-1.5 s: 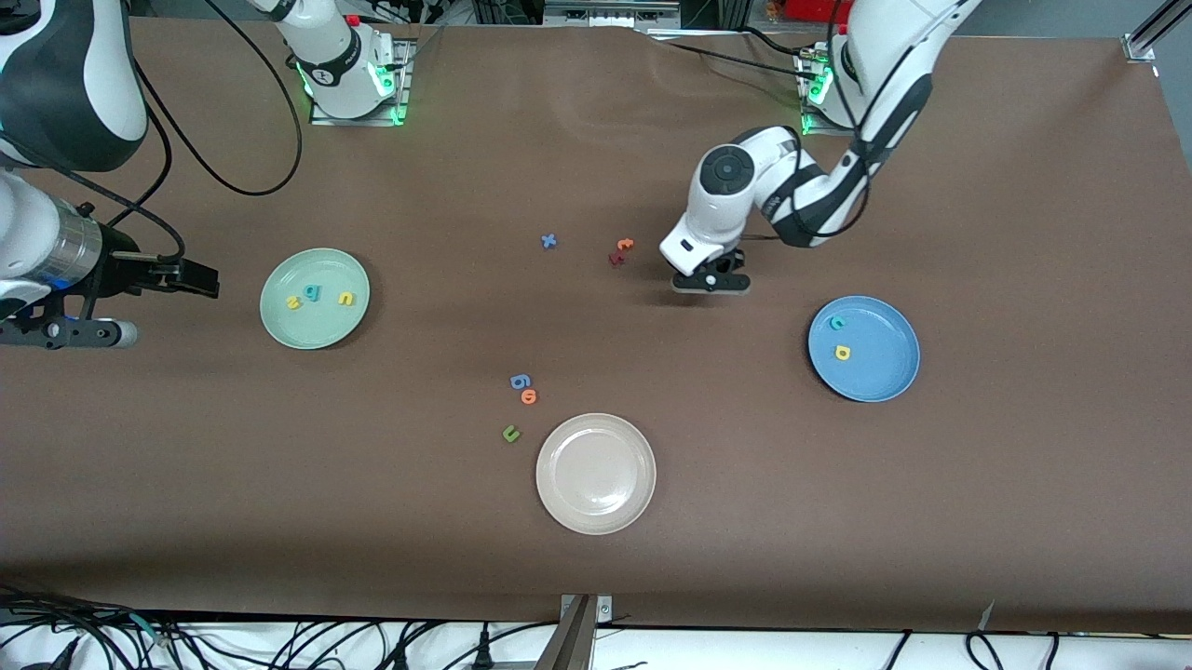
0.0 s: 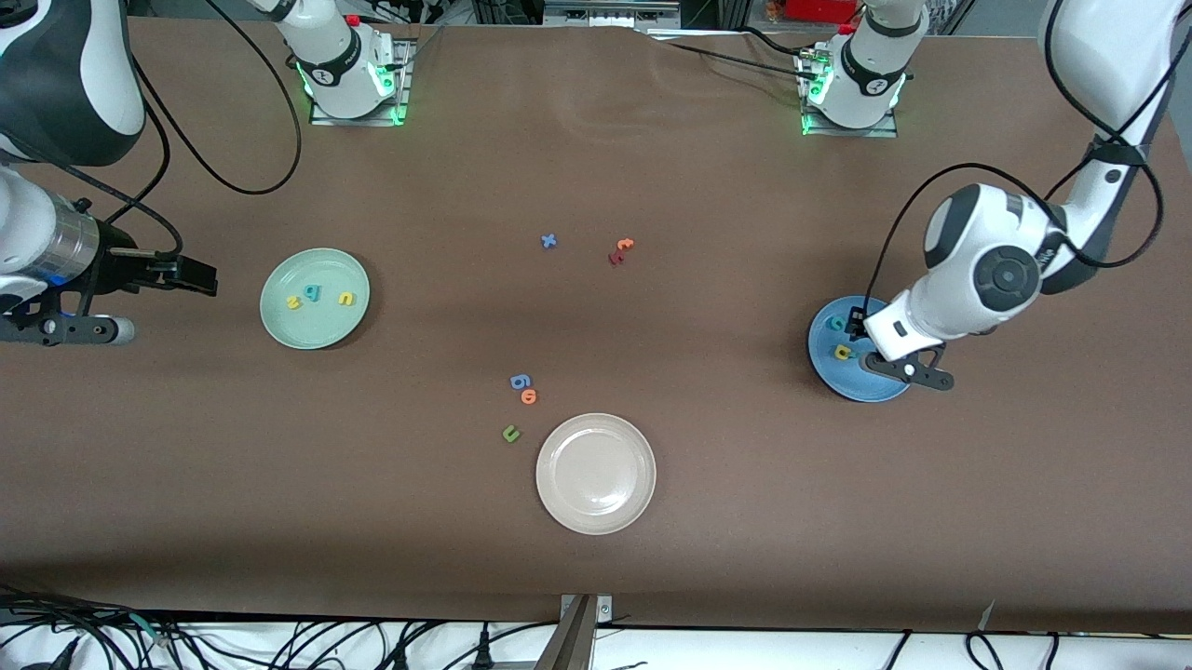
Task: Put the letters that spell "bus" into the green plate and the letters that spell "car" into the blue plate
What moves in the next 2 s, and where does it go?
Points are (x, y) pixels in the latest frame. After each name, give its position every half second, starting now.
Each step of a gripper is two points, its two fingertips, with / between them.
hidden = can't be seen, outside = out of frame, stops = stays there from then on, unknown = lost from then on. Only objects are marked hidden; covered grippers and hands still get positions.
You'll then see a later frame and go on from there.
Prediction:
robot's left gripper: (854, 335)/(882, 343) (880, 322)/(934, 332) (957, 310)/(1018, 313) (1014, 285)/(1084, 282) (981, 276)/(1053, 273)

